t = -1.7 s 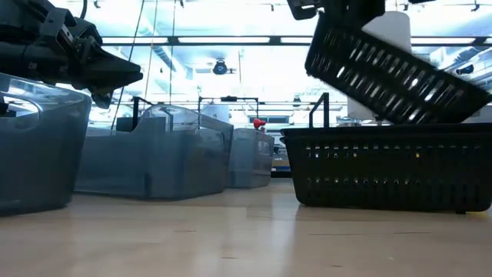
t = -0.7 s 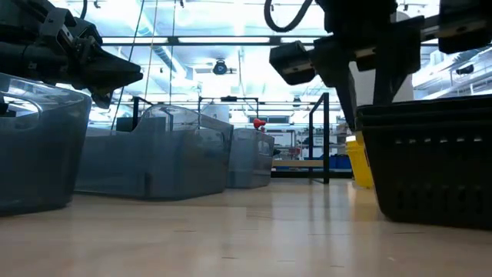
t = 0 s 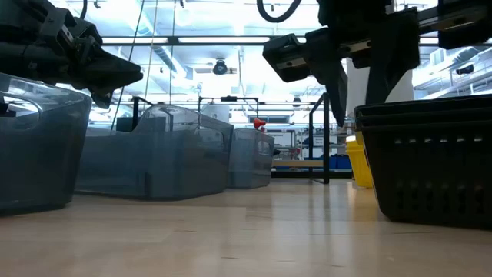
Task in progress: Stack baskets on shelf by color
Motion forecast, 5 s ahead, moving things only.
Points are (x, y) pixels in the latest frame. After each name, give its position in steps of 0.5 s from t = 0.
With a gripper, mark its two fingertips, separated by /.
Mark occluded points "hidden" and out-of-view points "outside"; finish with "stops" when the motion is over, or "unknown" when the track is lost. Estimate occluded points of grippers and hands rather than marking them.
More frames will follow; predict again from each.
black slotted basket: (465, 154) (377, 153) (342, 152) stops
nested black slotted baskets: (467, 169) (378, 166) (342, 165) stops
translucent gray bin: (148, 156) (148, 156) (148, 156) (146, 156) (145, 156) (151, 143) (168, 129) (188, 115) (205, 107) (217, 109) (232, 101)
robot's right gripper: (372, 117)/(343, 120) (308, 152)/(292, 148) (257, 95)/(246, 93) (206, 105)/(194, 97) (202, 127)/(184, 117) (199, 127)/(198, 126) (210, 74)/(209, 74) (240, 77)/(239, 77) (267, 89)/(267, 89) (285, 92)/(285, 92) (283, 76)/(283, 76)

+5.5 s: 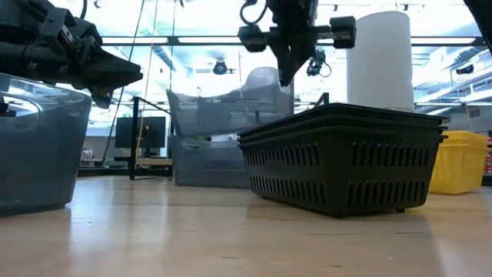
translucent gray bin: (231, 108) (229, 134) (230, 142) (231, 151) stops
robot's left gripper: (144, 78)/(142, 72) (144, 78)/(142, 72) (144, 78)/(142, 72) (144, 78)/(142, 72) (144, 78)/(142, 72) (144, 79)/(142, 72) (145, 66)/(143, 58) (146, 46)/(144, 38) (111, 59)/(107, 50) (72, 82)/(61, 61) (66, 102)/(39, 89)
robot's right gripper: (285, 84)/(284, 84) (284, 98)/(282, 98) (287, 99)/(278, 99) (250, 35)/(241, 37) outside/(203, 10) outside outside outside outside outside outside

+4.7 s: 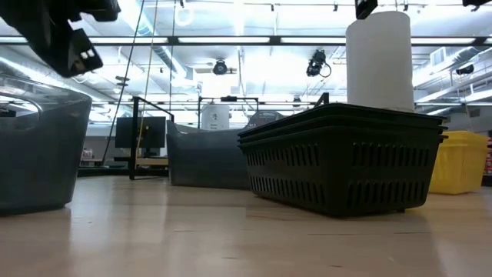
translucent gray bin: (231, 151) (231, 151) (231, 151) (231, 151) (231, 151) (231, 151) (231, 151) (222, 151) (212, 151) stops
translucent gray bin: (229, 158) (229, 158) (229, 158) (229, 158) (229, 158) (229, 158) (229, 158) (222, 159) (212, 160) stops
translucent gray bin: (27, 145) (27, 145) (27, 145) (48, 142) (90, 78) (183, 54) (216, 70) (216, 92) (213, 113) stops
robot's left gripper: (67, 76)/(48, 55) (58, 125)/(25, 117) (32, 162)/(21, 162) (25, 160)/(25, 160) (108, 102)/(108, 102) (204, 59)/(203, 59) (230, 68)/(230, 68) (225, 86)/(224, 86) (218, 93)/(215, 94) (223, 91)/(219, 93) (217, 94)/(215, 95)

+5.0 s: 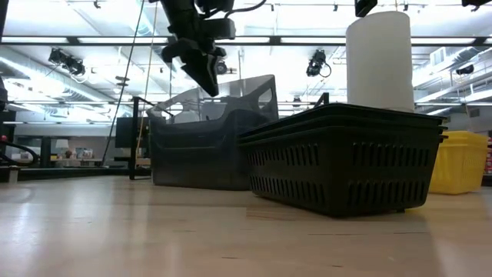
translucent gray bin: (212, 151) (219, 151) (209, 151) (208, 152) (208, 152) (208, 152) (208, 152) (209, 152) (206, 148) (192, 124) (200, 90)
translucent gray bin: (212, 160) (219, 160) (209, 161) (208, 161) (208, 161) (208, 161) (208, 161) (209, 161) (206, 157) (191, 134) (202, 98)
translucent gray bin: (213, 113) (219, 114) (207, 110) (208, 125) (208, 130) (208, 131) (208, 131) (210, 132) (207, 134) (192, 109) (198, 78)
robot's left gripper: (217, 94)/(215, 95) (215, 96)/(215, 96) (204, 99)/(204, 99) (204, 100)/(200, 99) (163, 98)/(150, 98) (170, 106)/(146, 107) (171, 138)/(151, 141) (163, 147)/(154, 148) (147, 144)/(144, 145) (149, 113)/(146, 113) (185, 86)/(184, 86)

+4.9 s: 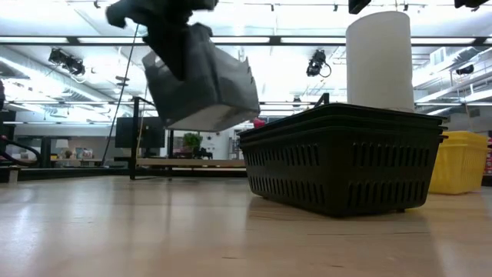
black slotted basket: (342, 152) (342, 152) (342, 152) (342, 152) (342, 152) (342, 152) (342, 152) (342, 152) (342, 152) (338, 152) (249, 157)
nested black slotted baskets: (342, 165) (342, 165) (342, 165) (342, 165) (342, 165) (342, 165) (342, 165) (342, 165) (342, 165) (338, 165) (249, 165)
translucent gray bin: (202, 87) (192, 101) (182, 116) (172, 130) stops
translucent gray bin: (204, 95) (193, 109) (183, 122) (172, 135) stops
translucent gray bin: (200, 75) (191, 91) (181, 107) (172, 123) stops
robot's left gripper: (185, 80)/(184, 80) (184, 101)/(183, 101) (172, 122)/(171, 123) (171, 122)/(168, 124) (172, 116)/(167, 120) (190, 90)/(187, 91) (234, 66)/(237, 57) (250, 110)/(256, 103) (294, 102)/(299, 90) (277, 149)/(278, 145) (234, 153)/(230, 160)

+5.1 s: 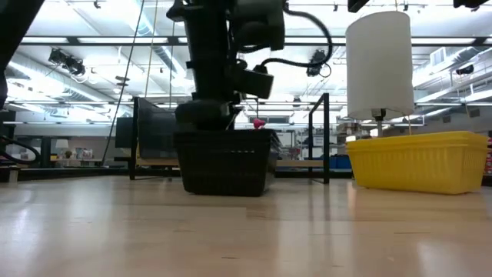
black slotted basket: (227, 158) (227, 158) (227, 158) (229, 159) (228, 160) (224, 138) (240, 104) (237, 113) (233, 120) (228, 126) (227, 138)
nested black slotted baskets: (227, 165) (227, 165) (227, 165) (229, 165) (228, 165) (224, 145) (240, 110) (237, 117) (233, 124) (228, 130) (227, 141)
robot's left gripper: (228, 151)/(224, 157) (227, 122)/(222, 121) (238, 135)/(235, 134) (231, 160)/(228, 163) (226, 161)/(226, 162) (225, 130)/(224, 131) (239, 98)/(239, 98) (238, 109)/(238, 109) (237, 116)/(237, 116) (228, 119)/(228, 119) (225, 119)/(226, 119)

